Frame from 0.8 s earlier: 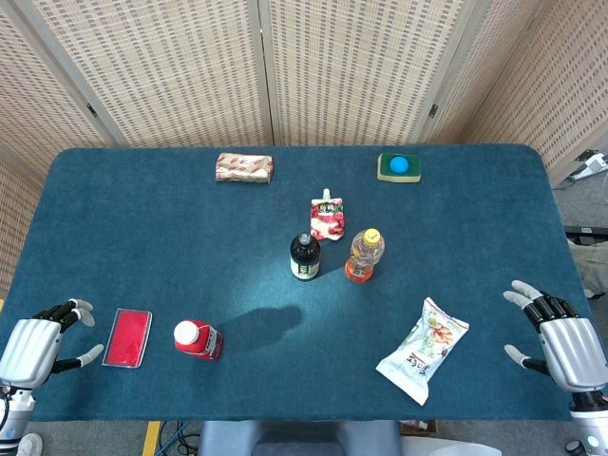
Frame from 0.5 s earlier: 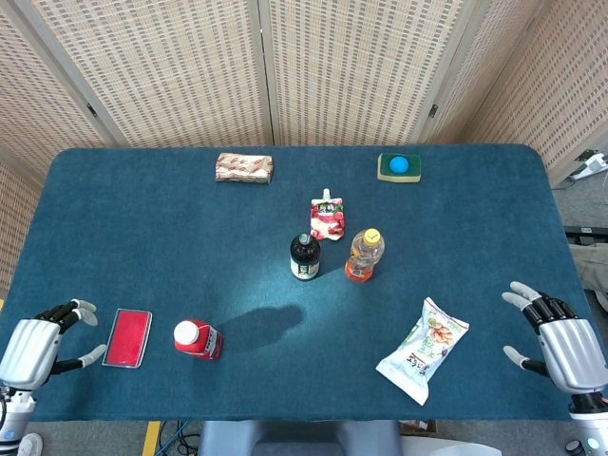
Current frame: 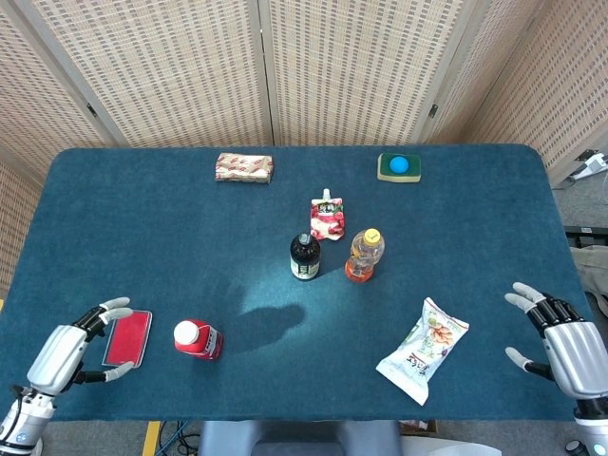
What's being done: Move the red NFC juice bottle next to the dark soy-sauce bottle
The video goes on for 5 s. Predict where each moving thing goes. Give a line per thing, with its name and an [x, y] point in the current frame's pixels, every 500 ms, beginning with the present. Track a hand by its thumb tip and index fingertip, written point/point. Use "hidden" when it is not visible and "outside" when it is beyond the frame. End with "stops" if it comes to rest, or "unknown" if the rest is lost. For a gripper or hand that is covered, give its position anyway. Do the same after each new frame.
red juice bottle with white cap: [199, 339] [199, 339] [199, 339] [200, 339] [200, 339] [200, 335] [212, 305] [224, 276] [232, 263] stops
left robot hand: [132, 364]/[131, 312] [176, 376]/[181, 312] [184, 370]/[184, 301] [202, 370]/[203, 304] [203, 360]/[208, 319] [208, 351]/[206, 315] [222, 321]/[218, 286] [235, 293]/[230, 258] [243, 278]/[234, 243] [246, 274]/[235, 239] [248, 275]/[236, 239]
right robot hand: [506, 349]/[505, 295] [519, 350]/[522, 295] stops

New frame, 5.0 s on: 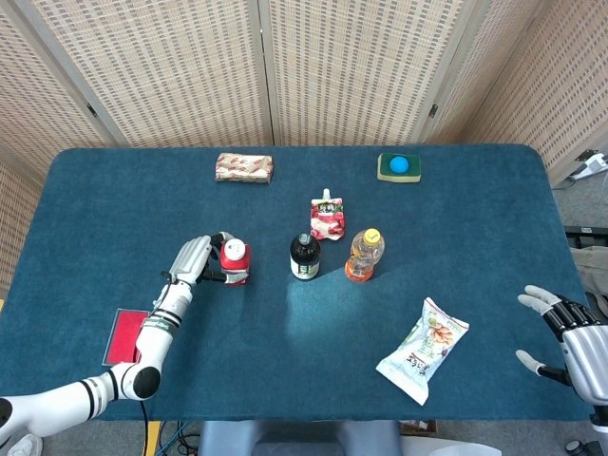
left robot hand: [248, 275]/[236, 239] [245, 273]/[235, 224] [237, 277]/[223, 221] [232, 279]/[219, 223] [235, 276]/[222, 221] [243, 274]/[233, 238] [249, 275]/[240, 240] [253, 277]/[244, 237] [240, 281]/[230, 223] [193, 297]/[185, 243] [140, 330]/[134, 290]

